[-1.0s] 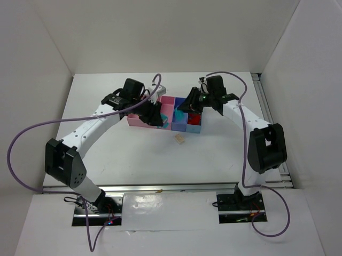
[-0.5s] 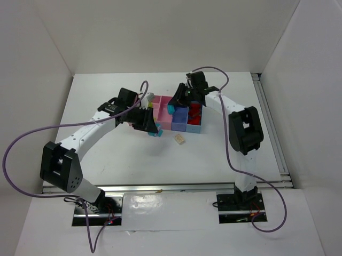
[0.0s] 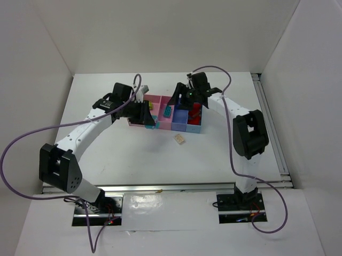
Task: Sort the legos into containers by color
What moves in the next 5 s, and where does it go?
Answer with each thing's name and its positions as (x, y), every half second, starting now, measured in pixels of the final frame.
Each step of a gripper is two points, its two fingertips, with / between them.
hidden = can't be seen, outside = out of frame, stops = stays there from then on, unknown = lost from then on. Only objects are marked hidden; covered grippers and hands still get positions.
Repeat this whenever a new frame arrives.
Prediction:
rounded teal printed lego piece: (151, 123) (159, 114) (154, 112) (158, 109) (157, 108) (159, 109) (163, 111) (165, 117) stops
small teal lego brick: (157, 125) (163, 117) (160, 114) (163, 112) (163, 112) (174, 114) (188, 116) (190, 116) (175, 106) (169, 106) (169, 105)
robot's left gripper: (149, 123)/(154, 124) (155, 115)/(160, 116) (155, 114)/(157, 113) (158, 112)/(158, 111) (157, 111)/(157, 110) (162, 96)/(164, 95) (166, 106)/(171, 106) (158, 110)/(172, 108) (125, 91)/(140, 87) (113, 102)/(128, 97) (114, 101)/(128, 96)
robot's right gripper: (168, 104)/(178, 108) (170, 114)/(178, 120) (172, 106)/(177, 108) (163, 111)/(167, 112) (162, 111)/(163, 111) (177, 116)/(181, 118) (192, 114)/(198, 116) (191, 113)/(196, 115) (171, 104)/(176, 105) (161, 100)/(175, 101) (173, 142)/(188, 137)

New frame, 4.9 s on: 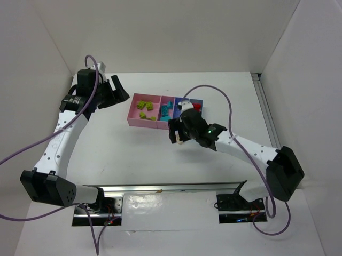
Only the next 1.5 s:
robot's right gripper: (170, 135)/(185, 131) (177, 149)/(191, 144) (177, 139)/(182, 137) (182, 121)/(189, 120)

